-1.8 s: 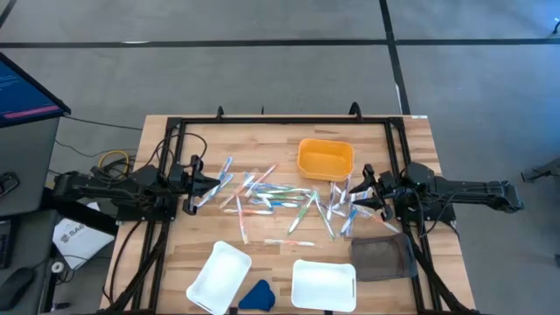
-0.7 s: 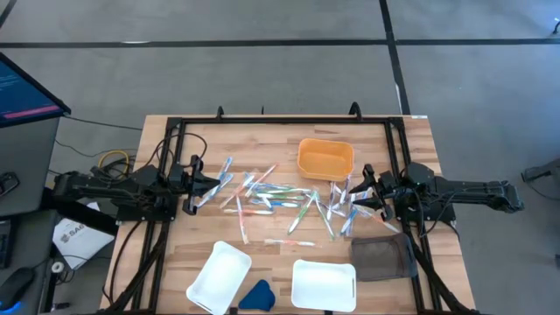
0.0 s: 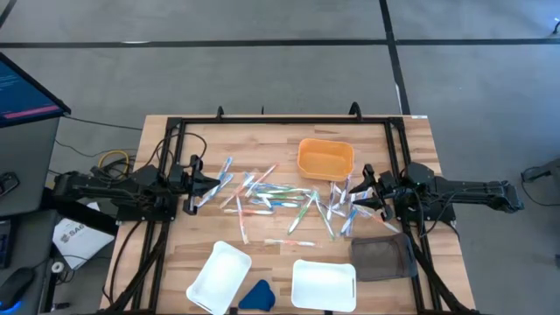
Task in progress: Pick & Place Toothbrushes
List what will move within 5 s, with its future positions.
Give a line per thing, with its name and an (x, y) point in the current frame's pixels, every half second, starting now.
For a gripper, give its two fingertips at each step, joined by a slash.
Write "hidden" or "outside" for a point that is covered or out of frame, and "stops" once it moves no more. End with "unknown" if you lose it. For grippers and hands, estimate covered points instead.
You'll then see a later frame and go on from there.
robot's left gripper: (221, 182)/(221, 183) (218, 169)/(218, 169) (252, 149)/(252, 150) (254, 168)/(254, 168) (252, 173)/(252, 173) (250, 172)/(250, 173) (264, 159)/(264, 159) (280, 146)/(280, 147) (279, 138)/(279, 138) stops
robot's right gripper: (352, 202)/(348, 193) (352, 202)/(348, 193) (352, 202)/(348, 193) (353, 205)/(349, 196) (365, 196)/(360, 186) (387, 176)/(390, 163) (338, 128)/(345, 121) (339, 141)/(346, 136) (363, 146)/(372, 142) (364, 148)/(369, 146) (361, 151)/(362, 151)

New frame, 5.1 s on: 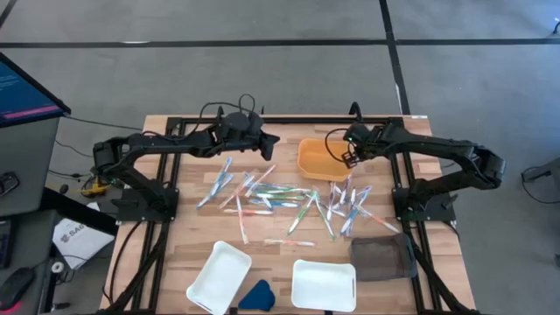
orange plastic container: (326, 159) (326, 159) (326, 159) (326, 159) (326, 159) (326, 159) (324, 159) (323, 157) (318, 150) (314, 146) (311, 145)
robot's left gripper: (279, 139)/(279, 139) (286, 150)/(286, 150) (288, 152)/(289, 152) (289, 153)/(289, 153) (290, 157)/(290, 157) (297, 162)/(298, 162) (299, 163)/(299, 163) (298, 161)/(299, 161) (295, 150)/(295, 150) (291, 147)/(291, 147) (290, 146)/(290, 146)
robot's right gripper: (360, 152)/(361, 152) (358, 159)/(358, 159) (358, 163)/(358, 163) (355, 163)/(355, 163) (355, 163)/(355, 163) (353, 164)/(353, 164) (349, 161)/(349, 161) (345, 159)/(345, 159) (342, 154)/(342, 154) (337, 149)/(338, 149) (333, 154)/(333, 154)

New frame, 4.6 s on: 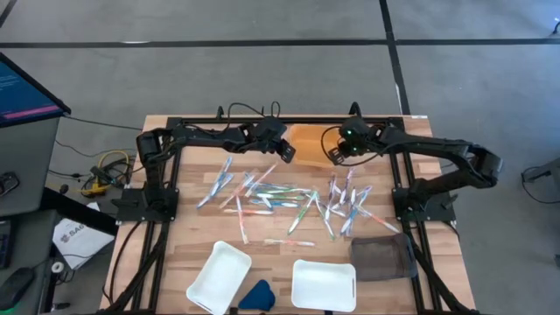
robot's left gripper: (290, 146)/(291, 146) (290, 146)/(290, 146) (285, 147)/(285, 147) (277, 149)/(277, 149) (269, 143)/(269, 143) (270, 133)/(270, 133) (284, 132)/(284, 133) (296, 158)/(296, 158) (295, 158)/(295, 158) (285, 164)/(285, 164) (284, 169)/(284, 169)
robot's right gripper: (337, 150)/(337, 150) (333, 156)/(333, 155) (333, 155)/(333, 155) (332, 155)/(332, 154) (336, 147)/(336, 147) (334, 138)/(334, 138) (326, 150)/(326, 150) (320, 158)/(320, 158) (309, 182)/(309, 182) stops

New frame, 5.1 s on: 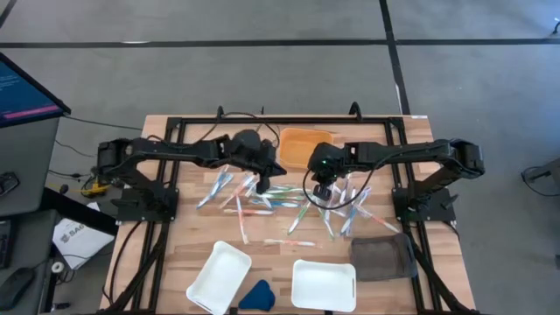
robot's left gripper: (286, 173)/(286, 173) (300, 172)/(300, 172) (294, 175)/(294, 175) (290, 174)/(290, 174) (287, 171)/(287, 171) (284, 162)/(284, 162) (283, 156)/(283, 156) (288, 152)/(288, 152) (294, 156)/(294, 156) stops
robot's right gripper: (312, 179)/(312, 179) (315, 177)/(315, 177) (318, 177)/(318, 177) (325, 170)/(325, 170) (330, 171)/(330, 171) (328, 162)/(328, 162) (326, 156)/(326, 156) (327, 156)/(327, 156) (320, 165)/(320, 165) (319, 159)/(319, 159) (319, 156)/(319, 156)

